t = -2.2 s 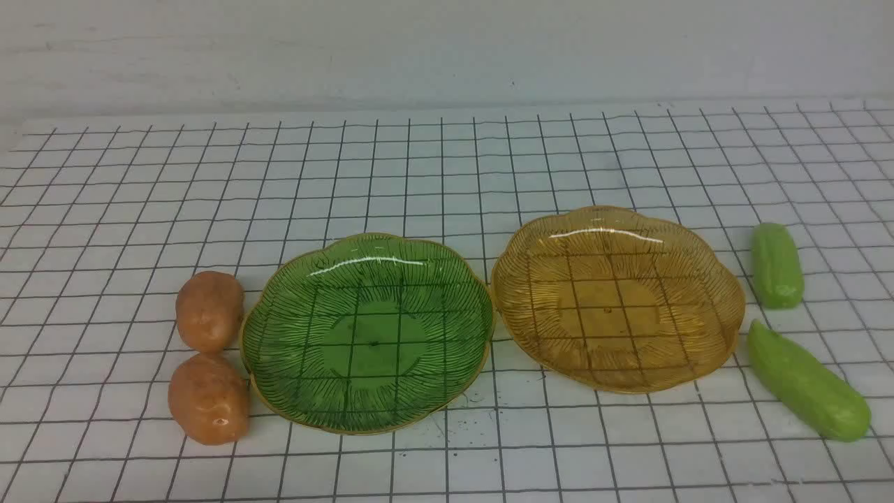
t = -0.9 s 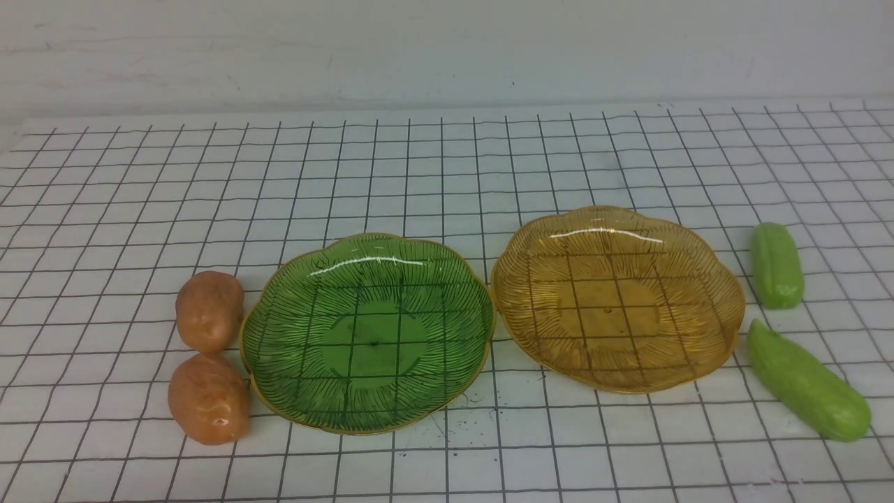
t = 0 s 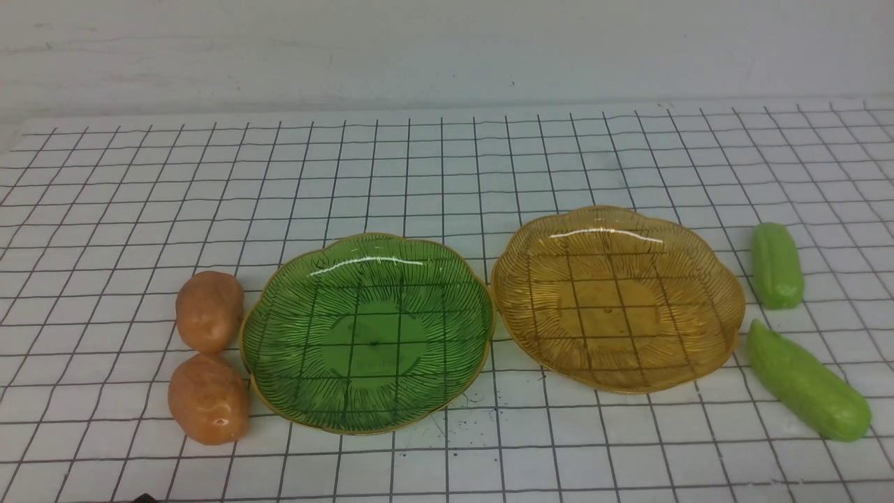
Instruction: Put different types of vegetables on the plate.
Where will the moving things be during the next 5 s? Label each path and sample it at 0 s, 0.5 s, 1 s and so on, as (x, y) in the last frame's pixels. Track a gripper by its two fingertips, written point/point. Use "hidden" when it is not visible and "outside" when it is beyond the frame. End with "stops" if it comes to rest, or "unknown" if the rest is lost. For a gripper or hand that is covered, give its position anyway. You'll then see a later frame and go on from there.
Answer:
green gourd: (807, 383) (807, 383) (807, 383) (808, 383) (794, 366) (722, 283) (655, 229) (607, 291) (575, 303) (558, 303) (555, 303)
robot's left gripper: outside (159, 465)/(159, 465) outside outside outside outside outside stops
robot's right gripper: outside outside (850, 412)/(852, 412) (818, 365)/(868, 359) (776, 405)/(841, 399) (821, 362)/(872, 363) (609, 243)/(643, 247) (582, 262)/(633, 265) (722, 208)/(776, 212) (757, 260)/(807, 266) (773, 253)/(815, 257)

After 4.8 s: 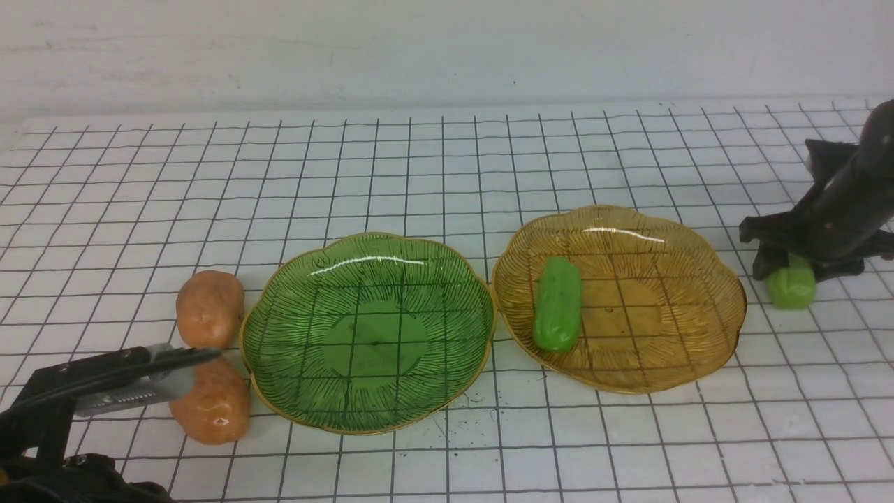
green gourd: (786, 268) (745, 226) (637, 308) (601, 328) stops
brown potato: (210, 310) (210, 310) (210, 310) (210, 310) (210, 310) (210, 310) (248, 294) (297, 274) (383, 291) (405, 277) (415, 279)
robot's left gripper: outside outside (182, 491)/(216, 487) (145, 373)/(200, 365) (165, 305)/(217, 294) (197, 263)/(245, 259) (185, 304)/(244, 303) (146, 239)/(205, 245) (359, 285)/(412, 279) (380, 280)/(438, 272) (383, 253)/(442, 254)
robot's right gripper: (759, 274)/(799, 278) (723, 230)/(762, 239) (601, 289)/(653, 286) (614, 233)/(662, 233) (726, 190)/(733, 189) (799, 337)/(804, 335) (801, 339)/(805, 337) (801, 339)/(805, 337) (800, 339)/(805, 337) (786, 338)/(791, 337) (785, 338)/(790, 337)

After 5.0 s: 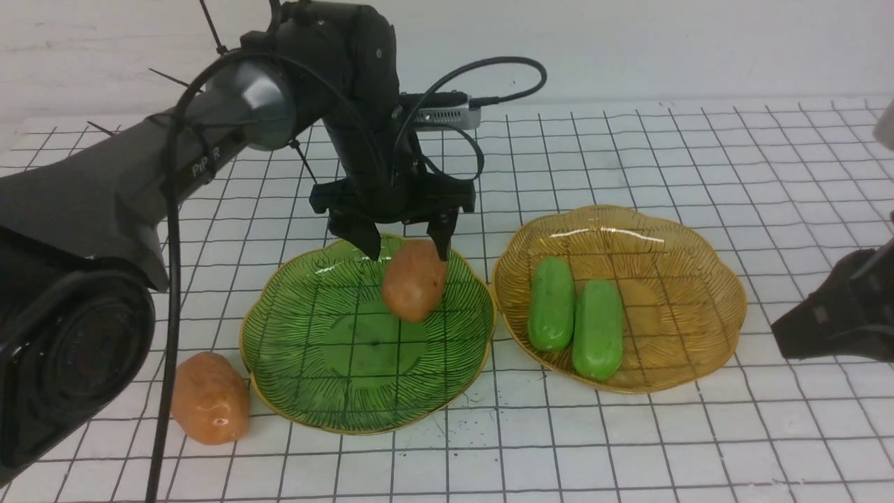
brown potato: (415, 279) (362, 310) (339, 333) (332, 342) stops
brown potato: (210, 398) (210, 398) (210, 398) (210, 398) (210, 398) (210, 398) (198, 405) (184, 258) (387, 298) (405, 324) (412, 333)
robot's left gripper: (383, 253)/(442, 254) (383, 240)/(441, 248) (295, 141)/(359, 165) (96, 382)/(97, 381) (149, 377)/(183, 360) (165, 389)/(228, 351) (168, 392)/(214, 366) (163, 230)/(214, 217) (379, 255)/(423, 268) (391, 261)/(454, 283) (406, 225)/(429, 232)
robot's right gripper: (785, 338)/(790, 337) (787, 338)/(792, 337) (787, 338)/(792, 337) (787, 338)/(792, 337) (785, 338)/(790, 337) (784, 338)/(788, 337) (782, 338)/(787, 337) (782, 338)/(787, 337) (782, 338)/(787, 337) (781, 338)/(785, 336) outside

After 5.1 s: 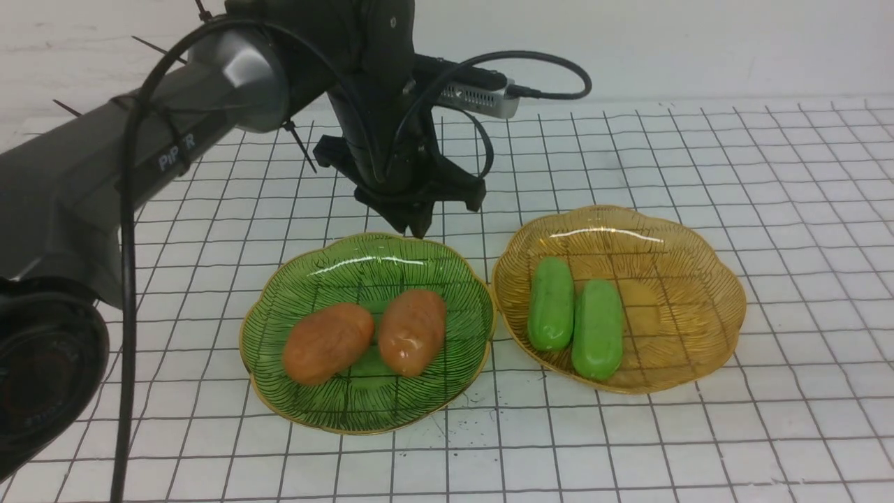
robot's left gripper: (412, 227)/(422, 230) (416, 228)/(416, 228) (416, 229)/(416, 229) (406, 225)/(406, 225) (399, 186)/(399, 186) (309, 64)/(309, 64) (116, 296)/(116, 296) (33, 427)/(33, 427) (57, 341)/(57, 341) (77, 404)/(77, 404) (39, 492)/(39, 492)

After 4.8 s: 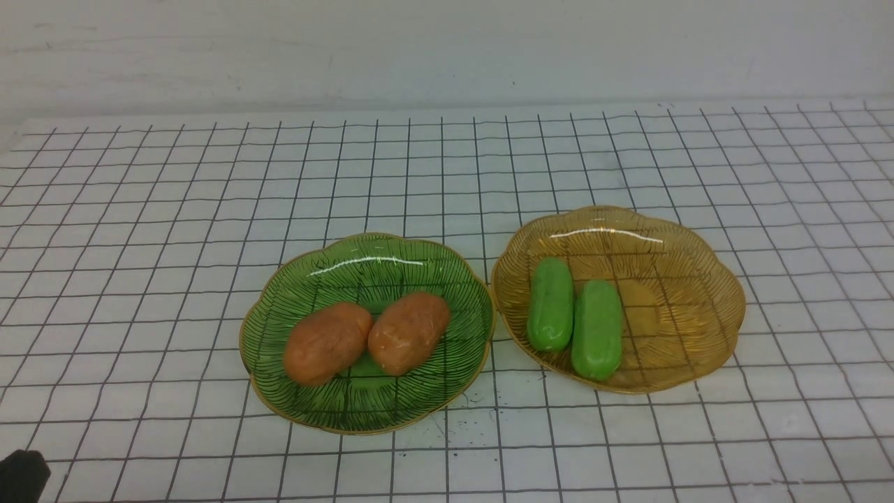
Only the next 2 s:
robot's left gripper: (35, 463)/(35, 463) outside stops

